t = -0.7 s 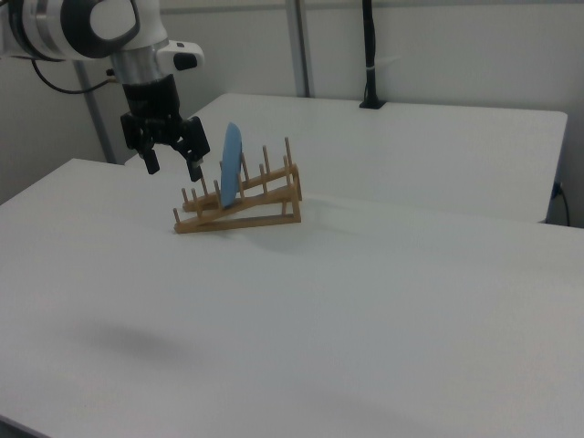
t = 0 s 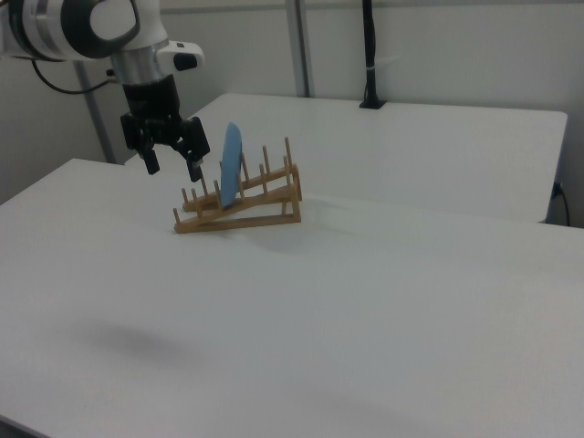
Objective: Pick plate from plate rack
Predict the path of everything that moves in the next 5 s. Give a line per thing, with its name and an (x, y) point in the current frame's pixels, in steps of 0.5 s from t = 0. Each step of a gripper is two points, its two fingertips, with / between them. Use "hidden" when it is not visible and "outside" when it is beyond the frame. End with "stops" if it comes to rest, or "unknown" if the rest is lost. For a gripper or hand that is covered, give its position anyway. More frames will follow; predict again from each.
blue plate: (231, 165) (231, 165) (231, 165) (231, 165) (231, 165) (231, 165) (232, 165) (232, 162) (220, 124) (210, 127) (172, 208)
gripper: (197, 179)/(158, 173) (203, 161)/(164, 156) (223, 142)/(187, 146) (237, 141)/(214, 146) (223, 144)/(208, 148) (235, 153)/(223, 157) (233, 152)/(226, 154) (230, 152)/(228, 153) (227, 115)/(226, 115) (230, 112)/(229, 112) (210, 189)/(208, 189)

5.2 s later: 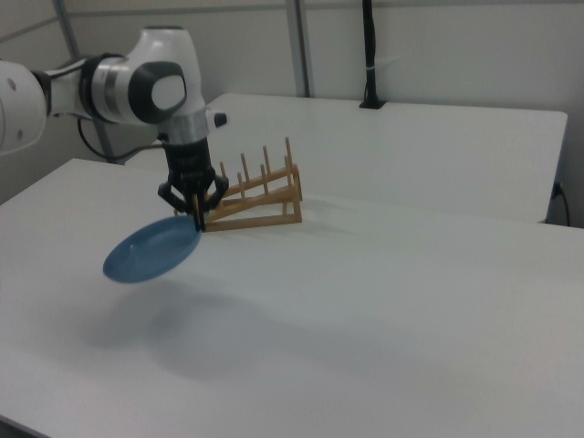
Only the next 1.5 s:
blue plate: (152, 249) (136, 296) (140, 317) (146, 326)
gripper: (204, 229)/(202, 230) (189, 281)/(186, 281) (198, 302)/(194, 303) (223, 259)/(185, 262)

